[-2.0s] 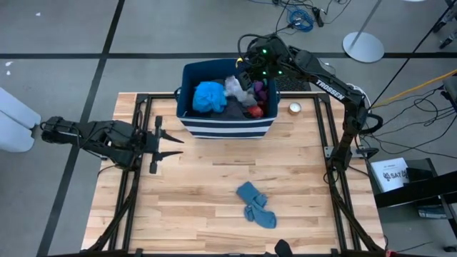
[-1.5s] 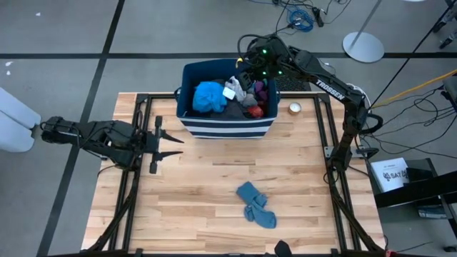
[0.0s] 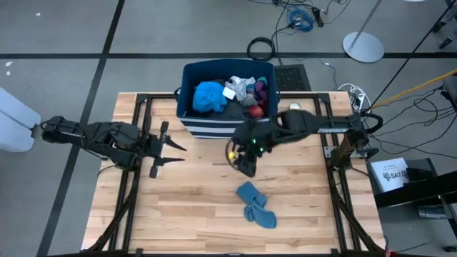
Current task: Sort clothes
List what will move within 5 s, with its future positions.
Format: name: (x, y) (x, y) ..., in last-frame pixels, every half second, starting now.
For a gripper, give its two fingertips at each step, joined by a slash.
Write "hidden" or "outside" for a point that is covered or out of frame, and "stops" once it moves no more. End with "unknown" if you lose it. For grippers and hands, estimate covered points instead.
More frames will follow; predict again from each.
blue-grey socks: (256, 206) (256, 206) (256, 206) (257, 206) (255, 206) (251, 204) (243, 197) (238, 179) (233, 152) (235, 119) (242, 102)
robot's right gripper: (233, 162)/(237, 151) (243, 183)/(248, 172) (250, 203)/(252, 192) (254, 202)/(255, 191) (254, 203)/(255, 194) (247, 200)/(248, 199) (239, 196)/(239, 195) (238, 183)/(238, 182) (237, 154)/(237, 153) (237, 115)/(237, 115) (244, 74)/(244, 74)

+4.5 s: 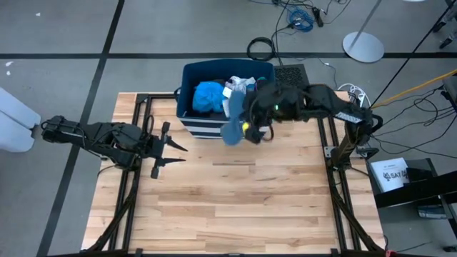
blue-grey socks: (235, 119) (242, 102) (250, 85) (252, 79) (253, 81) (255, 83) stops
robot's left gripper: (188, 151)/(186, 161) (188, 151)/(186, 161) (188, 151)/(186, 161) (188, 151)/(186, 161) (188, 151)/(186, 161) (188, 151)/(186, 161) (189, 149)/(187, 158) (182, 135)/(182, 144) (160, 126)/(160, 136) (158, 127)/(158, 136) (157, 124)/(158, 133)
robot's right gripper: (237, 115)/(237, 115) (244, 74)/(244, 74) (254, 65)/(255, 65) (255, 70)/(257, 68) (253, 73)/(258, 69) (250, 75)/(260, 68) (250, 75)/(260, 68) (240, 81)/(248, 71) (266, 84)/(272, 72) (297, 104)/(303, 91) (303, 124)/(306, 113)

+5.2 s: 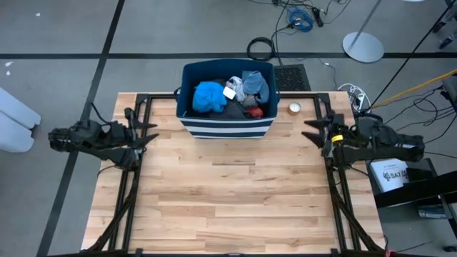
robot's left gripper: (160, 125)/(161, 134) (164, 133)/(165, 142) (177, 150)/(176, 158) (180, 163)/(177, 171) stops
robot's right gripper: (302, 131)/(304, 121) (292, 151)/(290, 141) (290, 150)/(288, 140) (288, 157)/(286, 146) stops

